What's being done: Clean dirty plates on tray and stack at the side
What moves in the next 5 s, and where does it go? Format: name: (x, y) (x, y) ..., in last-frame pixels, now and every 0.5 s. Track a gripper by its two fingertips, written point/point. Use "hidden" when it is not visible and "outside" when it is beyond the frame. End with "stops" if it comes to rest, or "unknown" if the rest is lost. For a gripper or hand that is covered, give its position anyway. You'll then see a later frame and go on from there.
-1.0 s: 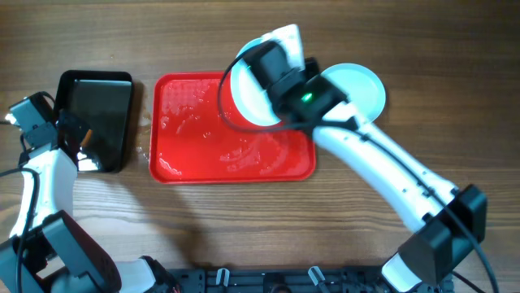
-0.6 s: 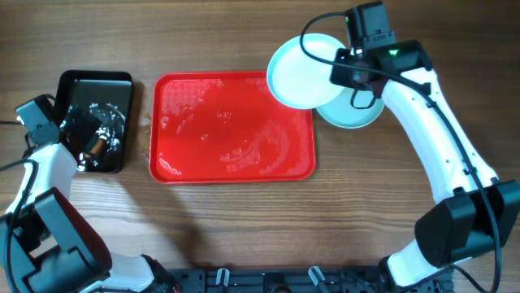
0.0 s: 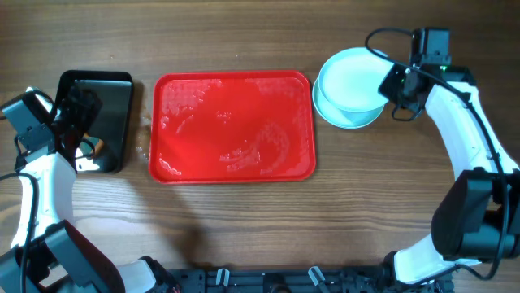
pale blue plate: (356, 80) (353, 86) (350, 92) stops
robot's left gripper: (72, 124)/(93, 94) (72, 124)/(93, 94) (72, 124)/(93, 94) (72, 124)/(93, 94) (72, 124)/(93, 94) (72, 124)/(93, 94) (72, 124)/(93, 94) (72, 125)/(92, 94) (101, 138)/(133, 116) (137, 154)/(179, 154) (138, 154)/(182, 157)
robot's right gripper: (393, 92)/(393, 92) (372, 106)/(382, 112) (379, 169)/(419, 192) (396, 149)/(435, 161) (370, 147)/(405, 142) (372, 148)/(416, 147) stops

